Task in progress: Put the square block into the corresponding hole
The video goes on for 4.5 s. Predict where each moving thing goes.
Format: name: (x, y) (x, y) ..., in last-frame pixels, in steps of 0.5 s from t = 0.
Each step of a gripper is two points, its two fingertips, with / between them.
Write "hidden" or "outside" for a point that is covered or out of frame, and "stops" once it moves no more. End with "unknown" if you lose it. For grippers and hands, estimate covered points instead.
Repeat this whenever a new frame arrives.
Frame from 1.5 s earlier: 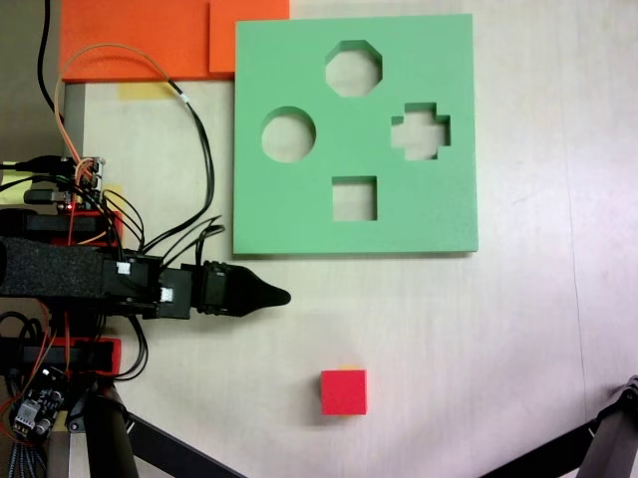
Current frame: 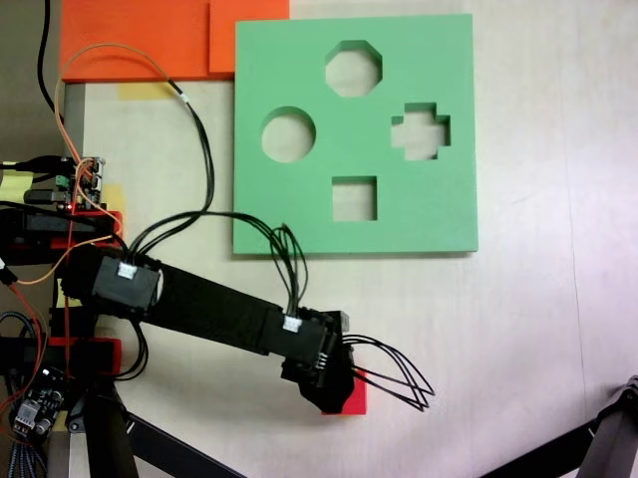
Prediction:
red square block: (344, 392) (344, 390) (347, 366) (352, 230) (352, 182) (352, 188) (353, 195) stops
black robot gripper: (337, 348)/(333, 409) (342, 362)/(339, 418) (345, 346)/(344, 390) (345, 206)/(344, 252) (346, 159)/(346, 204) (348, 164)/(348, 209) (354, 166)/(351, 223) (346, 181)/(353, 246) (329, 235)/(342, 284) (298, 268)/(301, 278)

